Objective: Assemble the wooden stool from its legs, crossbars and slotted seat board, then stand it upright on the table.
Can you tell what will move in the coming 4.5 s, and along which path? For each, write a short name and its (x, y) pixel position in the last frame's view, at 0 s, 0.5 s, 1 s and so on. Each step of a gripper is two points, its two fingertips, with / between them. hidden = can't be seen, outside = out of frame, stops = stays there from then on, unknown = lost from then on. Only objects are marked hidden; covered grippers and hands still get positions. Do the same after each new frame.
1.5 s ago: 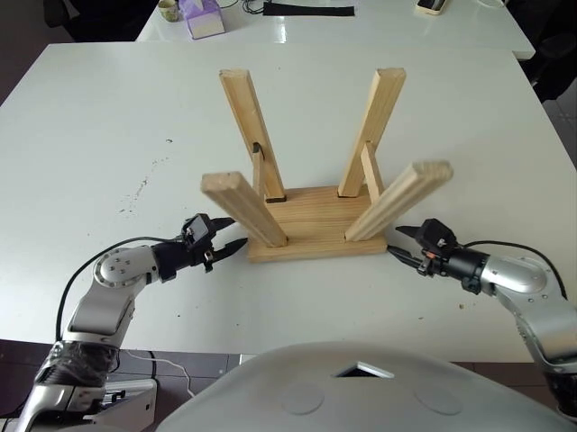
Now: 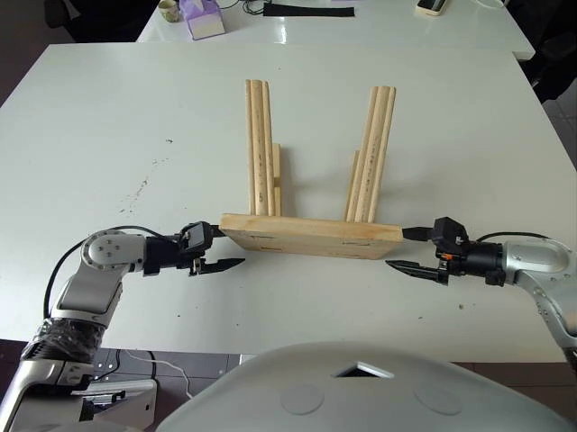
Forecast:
wooden stool: (316, 190) (316, 190) (317, 190) (325, 184) (343, 167) (326, 139) (326, 128) stops
left gripper: (237, 231)/(245, 259) (248, 236)/(258, 254) (248, 249)/(255, 263) (235, 249)/(243, 264) (215, 227)/(225, 238) (229, 198)/(238, 195) (214, 202)/(223, 204) (203, 173)/(226, 172) (203, 158)/(231, 156) (209, 154)/(237, 151)
right gripper: (397, 231)/(385, 261) (384, 240)/(374, 262) (395, 246)/(388, 260) (431, 241)/(431, 258) (479, 241)/(481, 257) (459, 184)/(469, 196) (462, 179)/(451, 187) (454, 151)/(428, 160) (456, 137)/(425, 143) (464, 133)/(434, 135)

